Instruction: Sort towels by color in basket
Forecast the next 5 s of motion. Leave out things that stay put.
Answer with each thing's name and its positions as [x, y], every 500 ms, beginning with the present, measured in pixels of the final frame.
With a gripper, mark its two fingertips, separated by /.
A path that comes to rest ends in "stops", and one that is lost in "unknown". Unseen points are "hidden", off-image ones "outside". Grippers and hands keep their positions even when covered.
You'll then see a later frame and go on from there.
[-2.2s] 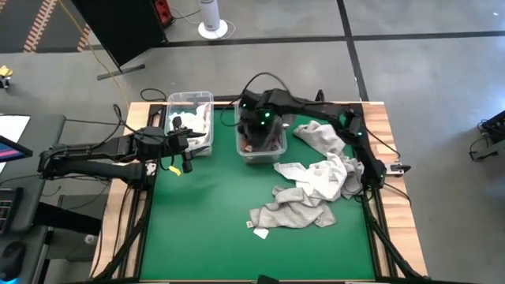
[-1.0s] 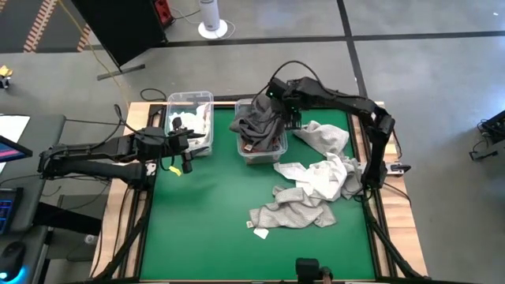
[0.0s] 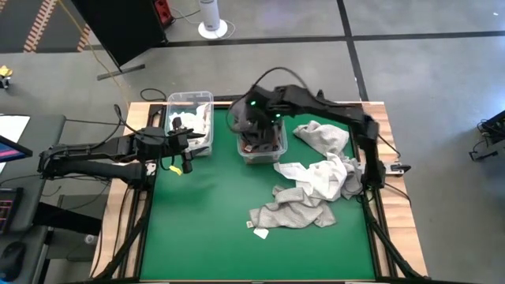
robot's right gripper: [258, 123]/[258, 123] [260, 137]/[260, 136] [261, 124]/[263, 120] [261, 115]/[264, 103] [258, 141]/[259, 132] [258, 121]/[260, 111] [244, 112]/[247, 101] [255, 134]/[257, 125] [259, 131]/[260, 124] [246, 126]/[246, 118] [253, 131]/[253, 122]

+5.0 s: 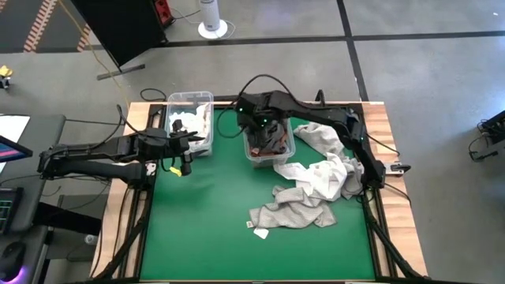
light gray waffle towel: [293, 210] [293, 210] [293, 210] [293, 210] [293, 210] [293, 210] [293, 210] [292, 209] [289, 207] [277, 194] [254, 170]
robot's left gripper: [205, 139]/[207, 149] [204, 138]/[206, 149] [196, 136]/[199, 147] [195, 140]/[198, 150] [207, 151]/[208, 161] [247, 184]/[245, 195] [275, 198]/[274, 208] [284, 189]/[285, 198] [273, 188]/[274, 191] [273, 183]/[273, 183] [251, 145]/[251, 146]
robot's right gripper: [253, 131]/[253, 122] [257, 140]/[258, 132] [255, 126]/[257, 118] [289, 125]/[293, 117] [309, 132]/[315, 126] [302, 153]/[308, 147] [314, 140]/[322, 136] [324, 141]/[332, 137] [323, 141]/[331, 137] [322, 142]/[330, 137] [319, 144]/[327, 140]

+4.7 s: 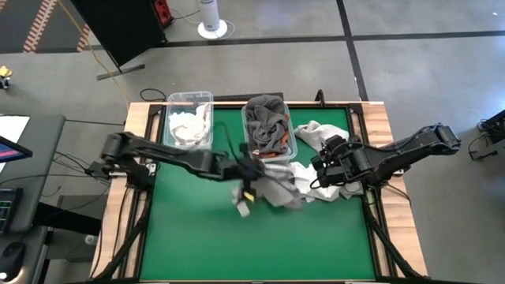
light gray waffle towel: [270, 186] [243, 159] [216, 132] [194, 112] [191, 118] [189, 125] [188, 128] stops
robot's left gripper: [265, 168]/[265, 169] [240, 128]/[240, 128] [193, 82]/[193, 83] [184, 95]/[184, 96] [180, 106]/[181, 106] [184, 118]/[184, 119] [186, 120]/[189, 128] [185, 108]/[189, 118] [194, 121]/[196, 130] [194, 128]/[199, 136] [187, 115]/[193, 123]

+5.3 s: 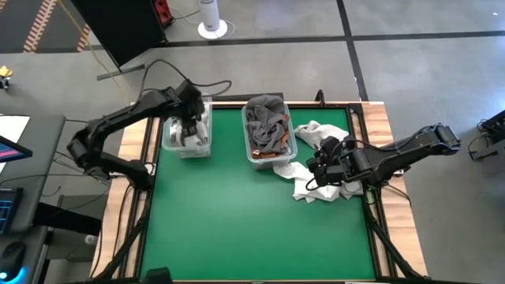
white towel: [313, 179] [313, 179] [313, 179] [313, 179] [313, 179] [303, 177] [292, 176] [252, 151] [244, 144] [238, 145] [237, 146]
robot's left gripper: [192, 109]/[194, 119] [187, 128]/[186, 138] [187, 107]/[189, 118] [213, 123]/[214, 134] [216, 135]/[217, 147] [203, 135]/[205, 146] [209, 137]/[210, 149] [225, 142]/[224, 154] [241, 140]/[240, 152] [246, 138]/[244, 151] [246, 138]/[245, 149]
robot's right gripper: [314, 145]/[321, 140] [313, 144]/[321, 140] [313, 147]/[320, 142] [300, 175]/[305, 168] [303, 180]/[307, 171] [302, 183]/[304, 179] [282, 171]/[282, 171] [254, 133]/[254, 132] [246, 131]/[246, 130] [237, 136]/[238, 135] [236, 140]/[236, 139]

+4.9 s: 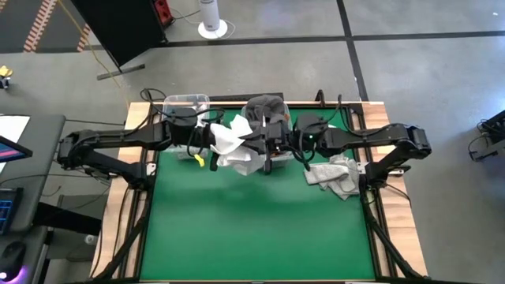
white towel: [238, 146] [236, 144] [222, 134] [211, 123] [200, 113] [184, 104] [169, 108] [189, 118] [192, 118] [194, 118] [192, 121]
robot's left gripper: [246, 137]/[245, 150] [244, 141]/[244, 142] [222, 127]/[222, 127] [180, 95]/[180, 95] [187, 100]/[187, 100] [161, 88]/[161, 88] [146, 88]/[146, 88] [189, 101]/[189, 101] [201, 104]/[201, 104] [184, 109]/[184, 109] [175, 114]/[175, 114]
robot's right gripper: [236, 139]/[236, 138] [237, 151]/[237, 142] [252, 147]/[254, 133] [266, 146]/[270, 134] [265, 151]/[269, 139] [266, 156]/[269, 143] [264, 155]/[268, 142] [264, 157]/[268, 144] [266, 161]/[269, 148] stops

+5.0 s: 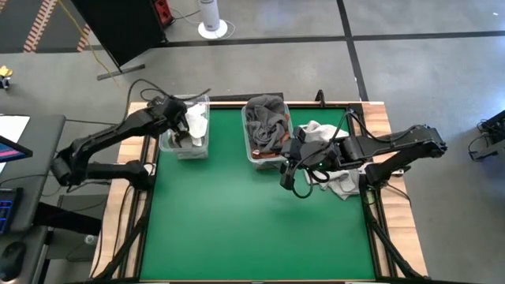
robot's left gripper: [175, 114]/[175, 114] [184, 126]/[185, 127] [178, 116]/[184, 127] [171, 106]/[178, 118] [178, 115]/[184, 127] [192, 124]/[197, 133] [189, 130]/[194, 137] [186, 118]/[191, 127] [188, 130]/[192, 138] [182, 109]/[187, 119] [185, 124]/[186, 134]

